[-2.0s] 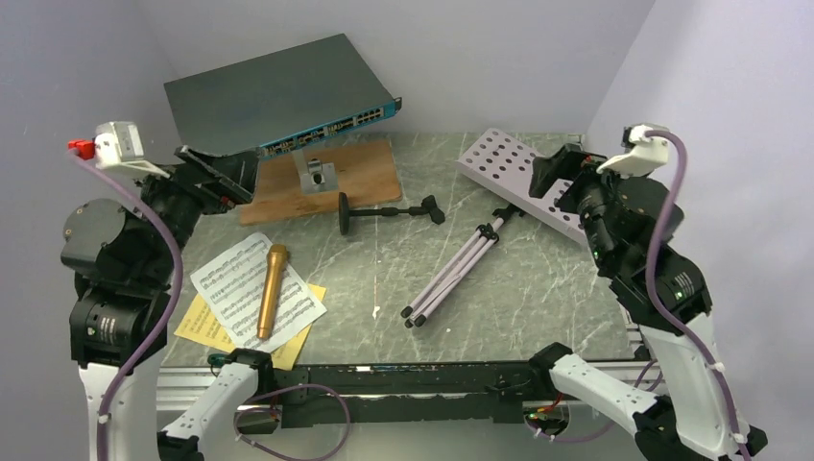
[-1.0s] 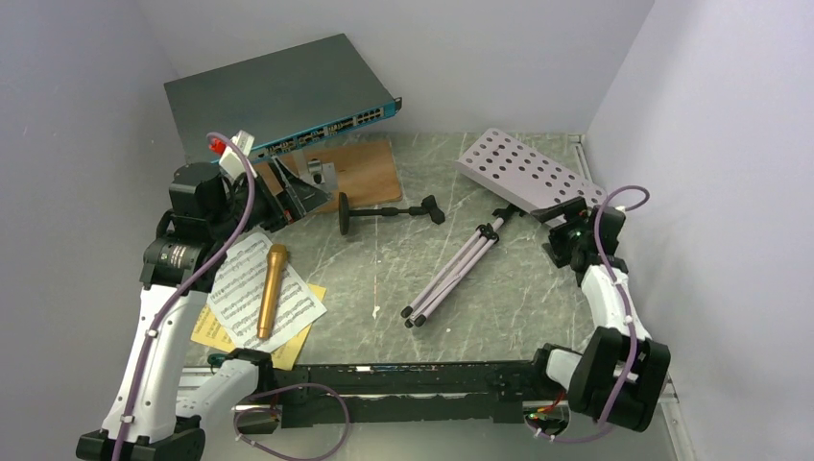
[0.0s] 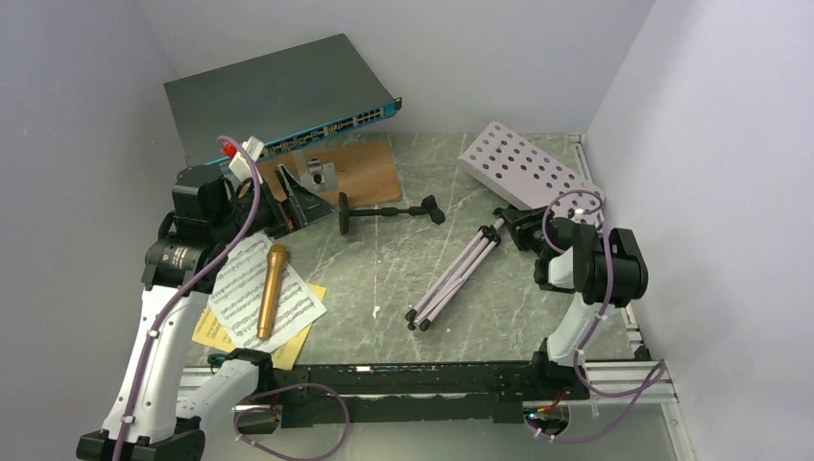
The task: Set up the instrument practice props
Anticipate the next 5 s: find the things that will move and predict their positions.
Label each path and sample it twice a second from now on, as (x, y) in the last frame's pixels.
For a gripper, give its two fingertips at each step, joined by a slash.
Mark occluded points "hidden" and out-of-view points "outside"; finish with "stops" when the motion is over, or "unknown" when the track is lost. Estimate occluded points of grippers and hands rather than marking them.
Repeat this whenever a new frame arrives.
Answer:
lilac music stand: (507, 210) (502, 207) (499, 206) (498, 206) (498, 211) (500, 221) (507, 221) (520, 187) (519, 137) (494, 137) (465, 154)
robot's left gripper: (316, 217)/(338, 207) (316, 218)/(338, 208) (321, 223)/(341, 212) (330, 234)/(347, 225) (409, 258)/(441, 265) (408, 287)/(440, 296) (422, 301)/(444, 309) (440, 297)/(453, 302) (448, 267)/(460, 274) (449, 245)/(459, 255) (415, 233)/(415, 233)
robot's right gripper: (503, 212)/(506, 224) (492, 208)/(496, 219) (490, 219)/(501, 237) (479, 210)/(488, 223) (484, 224)/(488, 228) (486, 239)/(490, 243) (489, 241)/(493, 245) (494, 217)/(498, 220) (482, 176)/(486, 176) (470, 182)/(475, 178) (441, 235)/(445, 227)

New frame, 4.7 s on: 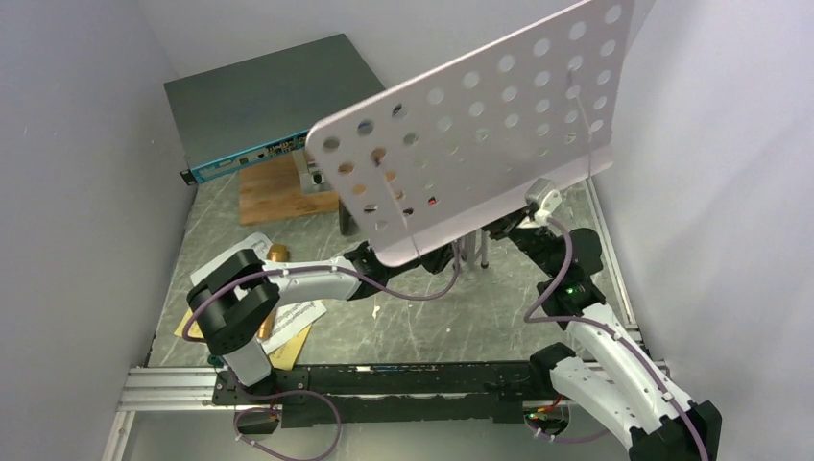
lilac music stand: (471, 152) (460, 156) (471, 149) (486, 141) (494, 139) (498, 139) (502, 138) (513, 137) (521, 140) (526, 145) (532, 146)
robot's left gripper: (446, 239)/(455, 248) (415, 237)/(420, 240) (377, 248)/(403, 255) (335, 248)/(366, 247) (364, 233)/(379, 247) (436, 260)/(451, 277) (468, 233)/(481, 245) (478, 231)/(486, 240) stops
robot's right gripper: (460, 193)/(465, 187) (448, 226)/(453, 218) (463, 194)/(469, 189) (471, 190)/(478, 186) (473, 191)/(480, 187) (476, 192)/(483, 187) (476, 192)/(483, 188) (480, 190)/(487, 186) (487, 195)/(495, 191) (484, 202)/(499, 194) (487, 205)/(510, 195)

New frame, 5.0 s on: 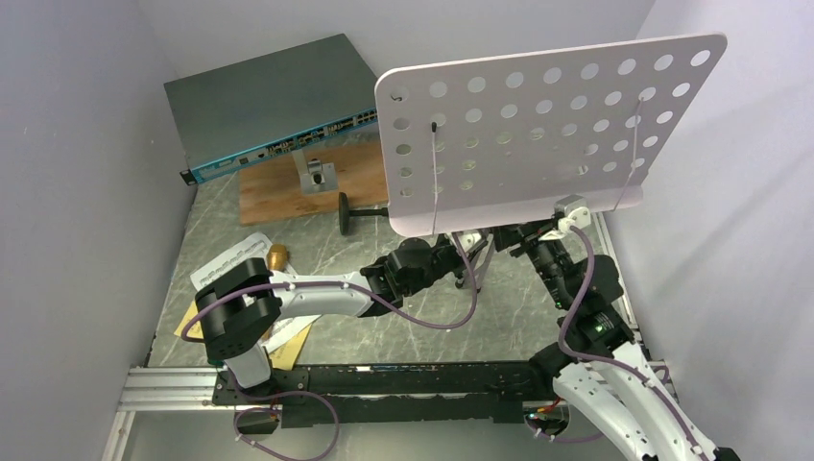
lilac music stand: (532, 146) (533, 148) (530, 149) (529, 149) (523, 138) (519, 132) (517, 136) (512, 149) (499, 164) (481, 176) (460, 154)
robot's left gripper: (481, 236)/(484, 240) (481, 236)/(484, 240) (480, 237)/(483, 241) (480, 237)/(483, 241) (478, 235)/(481, 238) (476, 233)/(479, 236) (474, 235)/(477, 238) (463, 244)/(466, 248) (447, 251)/(450, 254) (432, 262)/(434, 265) (426, 260)/(428, 263)
robot's right gripper: (488, 207)/(513, 196) (496, 225)/(523, 213) (498, 230)/(525, 219) (499, 237)/(522, 229) (490, 236)/(506, 231) (484, 231)/(500, 226) (485, 226)/(490, 225) (481, 232)/(487, 231) (470, 236)/(475, 233) (461, 241)/(466, 238) (457, 239)/(462, 236)

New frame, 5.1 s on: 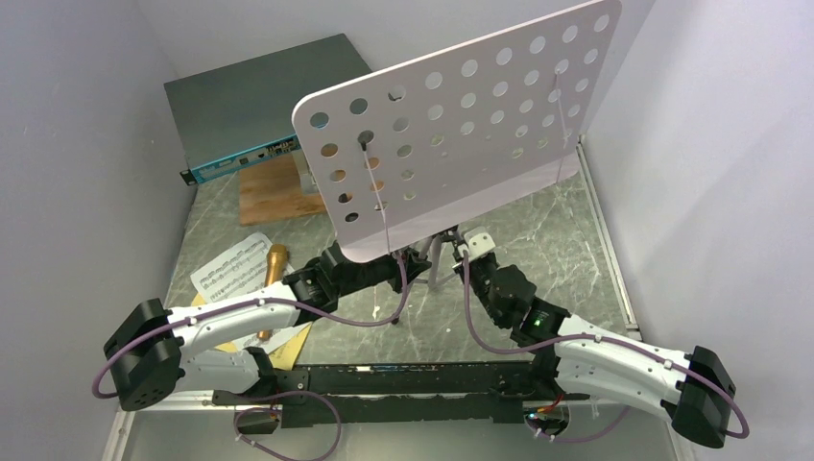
lilac music stand: (455, 149) (455, 152) (449, 147) (452, 149) (451, 144) (451, 139) (462, 141) (475, 142) (490, 139) stops
robot's left gripper: (426, 260)/(428, 264) (427, 262)/(429, 266) (426, 262)/(428, 265) (429, 262)/(432, 265) (423, 266)/(432, 273) (415, 270)/(419, 274) (410, 271)/(413, 275) (402, 275)/(407, 280) (422, 246)/(439, 262) (449, 256)/(451, 259) (449, 257)/(451, 260)
robot's right gripper: (456, 239)/(462, 237) (456, 243)/(467, 237) (451, 234)/(472, 225) (449, 228)/(454, 226) (457, 227)/(462, 225) (462, 234)/(467, 232) (472, 242)/(476, 240) (463, 246)/(468, 244) (475, 242)/(479, 240) (475, 243)/(480, 241) (467, 251)/(486, 244)

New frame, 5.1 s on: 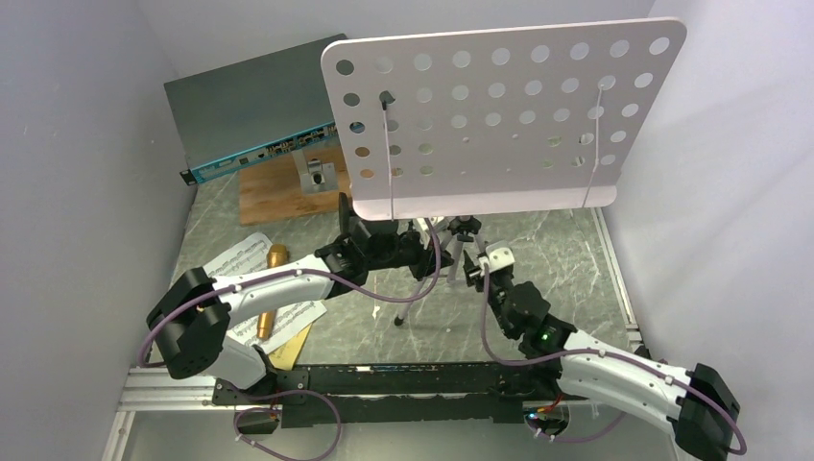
lilac music stand: (491, 139) (493, 139) (470, 143) (456, 131) (465, 127) (483, 120) (501, 113) (502, 118) (508, 117) (515, 117) (522, 117)
robot's left gripper: (449, 257)/(451, 260) (451, 256)/(453, 260) (427, 261)/(429, 265) (418, 261)/(420, 265) (421, 258)/(427, 265) (431, 255)/(440, 262) (452, 247)/(454, 249) (454, 246)/(455, 248) (463, 245)/(465, 247) (467, 244)/(469, 247) (474, 246)/(476, 249)
robot's right gripper: (464, 250)/(484, 242) (473, 228)/(485, 225) (458, 244)/(464, 240) (453, 248)/(458, 244) (459, 244)/(465, 241) (469, 240)/(475, 237) (476, 238)/(482, 235) (480, 238)/(487, 235) (490, 240)/(504, 237) (481, 246)/(510, 240) (473, 234)/(497, 228)

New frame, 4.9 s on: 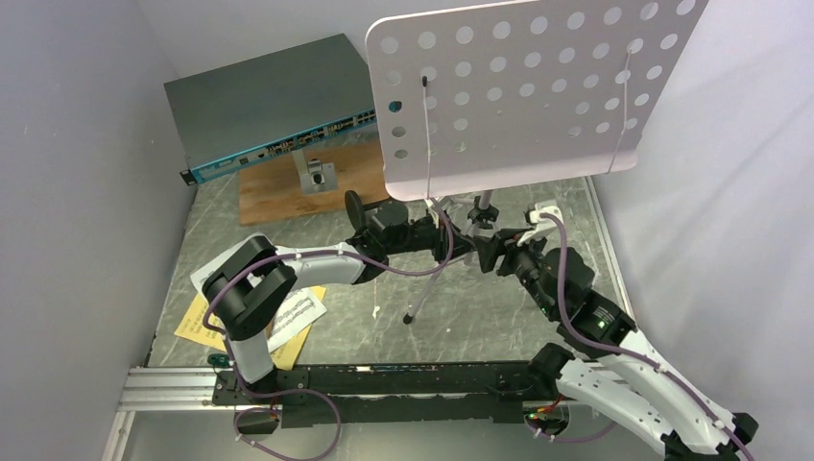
robot's right gripper: (474, 236)/(500, 229) (491, 220)/(495, 220) (496, 221)/(498, 223) (490, 240)/(497, 247) (474, 231)/(500, 229) (479, 223)/(491, 225) (486, 219)/(491, 230) (488, 218)/(490, 236) (488, 217)/(493, 233) (490, 233)/(490, 242) (489, 212)/(503, 221)

